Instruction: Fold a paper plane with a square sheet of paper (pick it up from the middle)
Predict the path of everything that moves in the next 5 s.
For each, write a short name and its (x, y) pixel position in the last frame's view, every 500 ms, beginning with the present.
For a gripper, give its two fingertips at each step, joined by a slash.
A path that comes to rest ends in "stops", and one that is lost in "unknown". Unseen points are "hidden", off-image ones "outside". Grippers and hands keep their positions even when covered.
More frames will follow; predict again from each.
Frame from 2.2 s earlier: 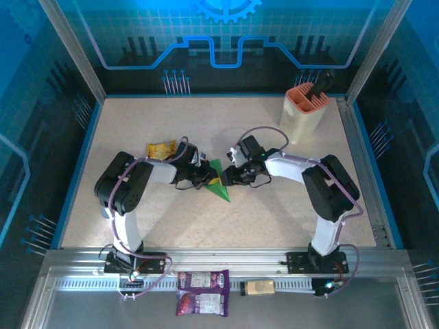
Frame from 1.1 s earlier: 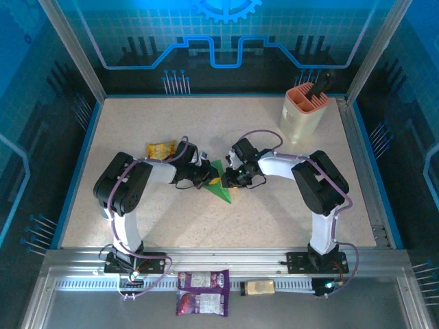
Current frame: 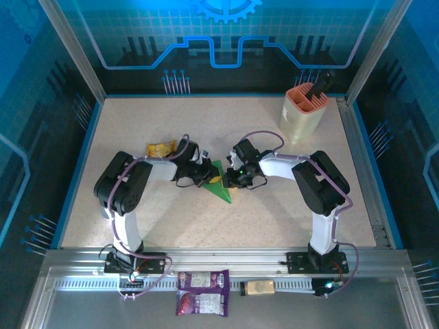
robot's right gripper: (224, 187)/(228, 187) (224, 187)/(228, 187) (226, 183)/(232, 183) (221, 187)/(224, 187) (221, 190)/(223, 190) (221, 191)/(223, 191) (220, 193)/(222, 193) (223, 194)/(225, 194) (225, 194)/(227, 194) (226, 196)/(228, 196) (234, 204)/(236, 204)

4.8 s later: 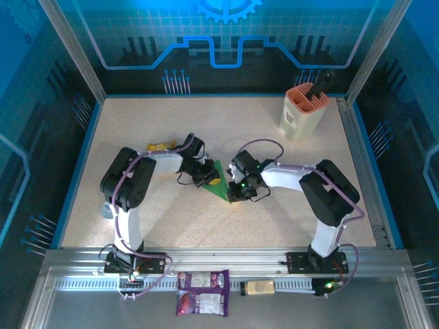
robot's right gripper: (230, 200)/(232, 200) (235, 202)/(237, 201) (224, 196)/(225, 196) (227, 198)/(228, 198) (228, 199)/(229, 199) (233, 201)/(234, 201) (229, 195)/(231, 195) stops

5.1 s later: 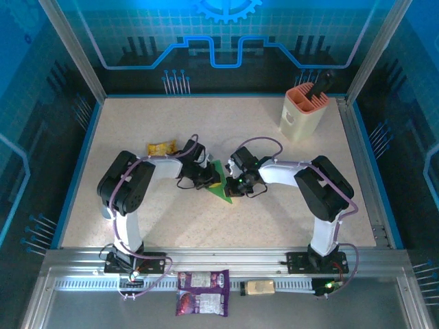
green folded paper: (215, 180) (215, 180) (215, 180) (215, 180) (215, 180) (216, 180) (215, 176) (214, 167) (214, 158) (216, 153) (219, 151)
robot's left gripper: (219, 183)/(220, 183) (208, 169)/(209, 169) (205, 166)/(207, 165) (202, 160)/(204, 158) (192, 141)/(198, 137) (186, 174)/(196, 164) (188, 174)/(198, 163) (204, 166)/(211, 157) (217, 162)/(221, 156) (219, 160)/(221, 157) (220, 158)/(221, 158)
robot's right gripper: (229, 198)/(229, 198) (229, 198)/(229, 198) (229, 198)/(229, 198) (228, 197)/(229, 197) (225, 178)/(231, 179) (223, 177)/(229, 177) (221, 177)/(222, 177) (221, 154)/(221, 154) (221, 152)/(221, 152) (222, 151)/(223, 152) (226, 150)/(228, 153)

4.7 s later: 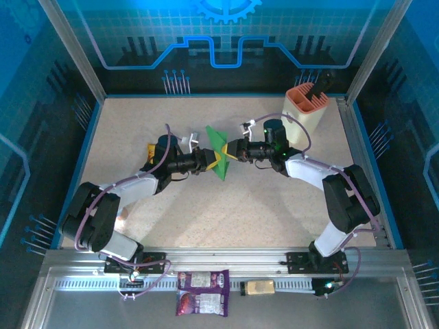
green folded paper: (217, 152) (219, 150) (210, 150) (202, 151) (212, 156) (219, 166) (219, 172) (223, 175) (225, 175) stops
robot's left gripper: (220, 159)/(221, 157) (220, 158)/(220, 158) (211, 153)/(212, 153) (207, 163)/(208, 163) (210, 170)/(210, 171) (213, 174)/(215, 176) (215, 177)/(220, 180) (223, 183)/(231, 187) (211, 175)/(219, 176) (210, 176)/(214, 176) (215, 178)/(217, 177)
robot's right gripper: (222, 151)/(223, 152) (232, 149)/(236, 153) (248, 150)/(258, 155) (271, 154)/(284, 160) (276, 157)/(290, 164) (276, 159)/(289, 166) (275, 159)/(288, 166) (275, 159)/(288, 166) (271, 158)/(284, 165) (256, 166)/(267, 172) (242, 173)/(252, 178)

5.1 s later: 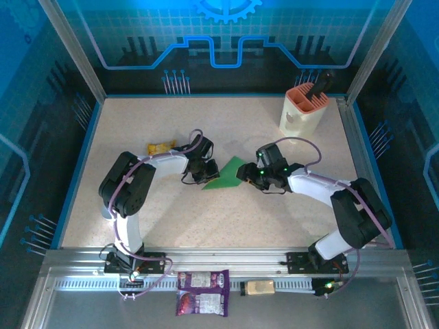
green folded paper: (228, 175) (230, 174) (228, 173) (227, 171) (226, 170) (231, 167) (236, 166) (241, 166) stops
robot's left gripper: (215, 178)/(217, 177) (214, 178)/(216, 178) (214, 178)/(216, 178) (214, 178)/(217, 177) (209, 173)/(218, 168) (210, 177)/(227, 180) (221, 178)/(233, 189) (226, 181)/(235, 193) (231, 180)/(236, 186) stops
robot's right gripper: (238, 176)/(248, 181) (232, 182)/(240, 188) (232, 182)/(237, 187) (235, 181)/(238, 184) (236, 177)/(237, 178) (241, 174)/(241, 174) (247, 172)/(247, 173) (249, 172)/(249, 173) (249, 173)/(249, 174) (250, 173)/(255, 181) (243, 169)/(251, 179)

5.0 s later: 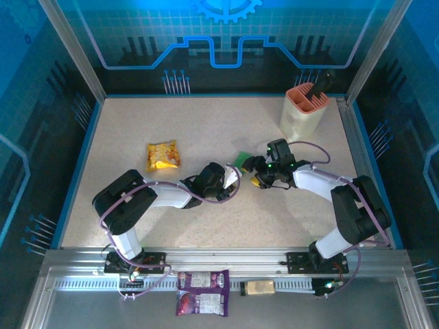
robot's left gripper: (232, 183)/(233, 185) (228, 181)/(229, 181) (233, 178)/(233, 178) (232, 180)/(233, 180) (234, 177)/(234, 177) (232, 179)/(232, 179) (231, 181)/(232, 181) (228, 183)/(232, 181) (223, 184)/(231, 182) stops

